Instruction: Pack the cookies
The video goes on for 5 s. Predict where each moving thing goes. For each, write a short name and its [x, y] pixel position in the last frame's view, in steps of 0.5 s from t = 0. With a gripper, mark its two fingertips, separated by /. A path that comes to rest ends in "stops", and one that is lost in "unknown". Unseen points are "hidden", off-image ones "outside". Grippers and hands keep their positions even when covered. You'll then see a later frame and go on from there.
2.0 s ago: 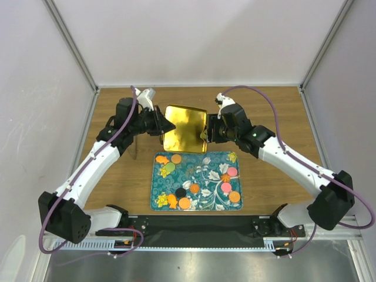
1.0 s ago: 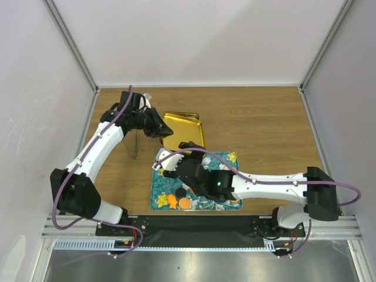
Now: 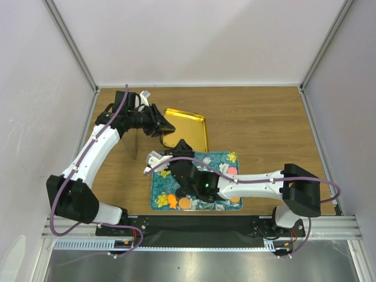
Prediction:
snowman tin lid with gold inside: [186, 131] [189, 131] hidden [182, 109] [175, 117] [176, 123] [179, 123] [182, 124] [184, 126] stops
robot's left gripper: [171, 132]/[175, 129] [160, 126]/[171, 115] [140, 101]/[152, 89] [133, 103]/[148, 91] [139, 116]/[156, 107] [148, 120]/[163, 111] [154, 123]/[169, 115] [156, 128]/[171, 121] [158, 130]/[174, 124] [160, 128]/[176, 122] [161, 126]/[177, 122]
robot's right gripper: [180, 141]/[181, 139] [183, 143]/[184, 141] [185, 115]/[187, 113] [185, 104]/[186, 105] [182, 110]/[182, 111] [184, 115]/[184, 116] [187, 116]/[187, 118] [190, 117]/[191, 119] [197, 120]/[197, 123] [204, 122]/[204, 125] [208, 124]/[208, 128]

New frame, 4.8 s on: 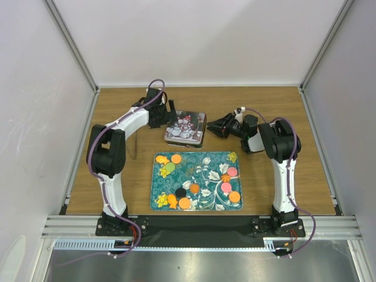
robot's left gripper: [161, 126]/[177, 122] [163, 125]/[179, 122] [163, 124]/[180, 121] [165, 124]/[182, 122] [167, 124]/[184, 123] stops
robot's right gripper: [207, 124]/[207, 127] [207, 121]/[210, 127] [200, 118]/[207, 125] [200, 122]/[206, 127] [201, 123]/[205, 127] [201, 123]/[205, 126] [197, 124]/[204, 128] [200, 125]/[208, 132] [196, 137]/[203, 142] stops

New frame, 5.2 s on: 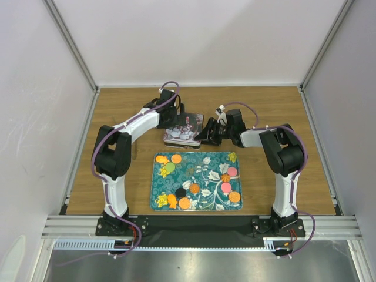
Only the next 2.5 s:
robot's left gripper: [166, 127]/[184, 125] [166, 127]/[183, 125] [164, 127]/[181, 124] [159, 115]/[177, 111] [137, 123]/[158, 121] [131, 141]/[152, 140]
robot's right gripper: [195, 140]/[201, 143] [195, 140]/[200, 142] [202, 133]/[209, 138] [210, 118]/[220, 125] [234, 102]/[250, 107] [248, 120]/[268, 126]

